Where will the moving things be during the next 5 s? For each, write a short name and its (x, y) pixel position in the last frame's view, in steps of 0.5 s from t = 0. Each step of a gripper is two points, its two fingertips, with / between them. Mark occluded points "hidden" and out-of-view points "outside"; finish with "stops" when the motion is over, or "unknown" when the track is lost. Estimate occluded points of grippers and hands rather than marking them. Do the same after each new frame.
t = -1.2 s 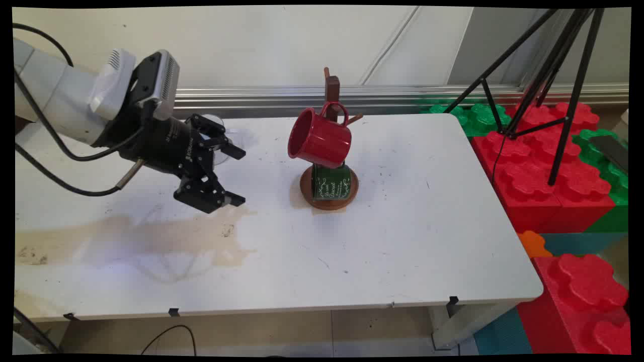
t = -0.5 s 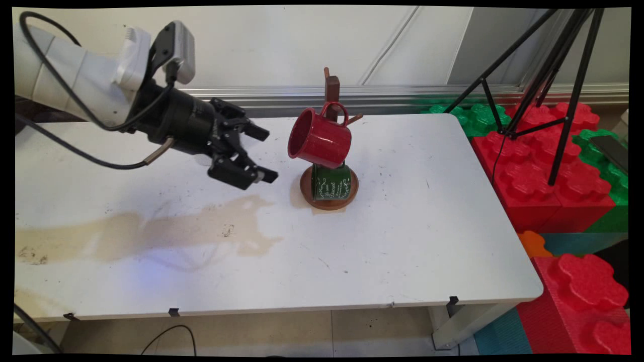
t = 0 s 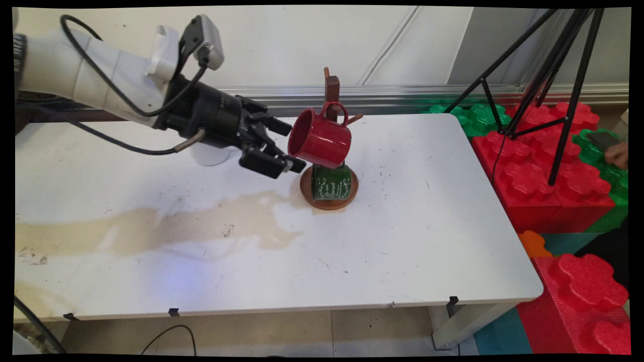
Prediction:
red mug: (320, 137) (322, 137) (322, 136) (323, 134) (326, 132) (328, 130) (330, 134) (322, 142) (294, 148) (264, 146) (246, 146)
robot gripper: (293, 131)/(304, 167) (307, 132)/(322, 163) (319, 135)/(337, 163) (325, 138)/(341, 159) (328, 139)/(338, 153) (330, 141)/(335, 146) (334, 145)/(339, 150) (323, 154)/(328, 161) (294, 161)/(299, 168) (264, 161)/(268, 168) (245, 160)/(249, 167)

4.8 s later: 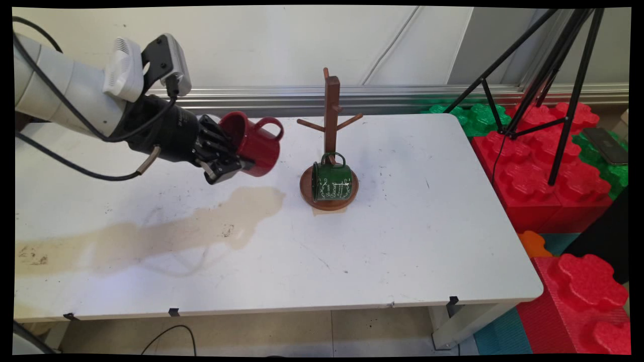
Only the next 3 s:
red mug: (250, 144) (241, 148) (235, 155) (235, 163) (238, 168) stops
robot gripper: (249, 159)/(253, 166) (239, 162)/(243, 168) (232, 167)/(236, 173) (232, 173)/(236, 179) (234, 177)/(238, 183) stops

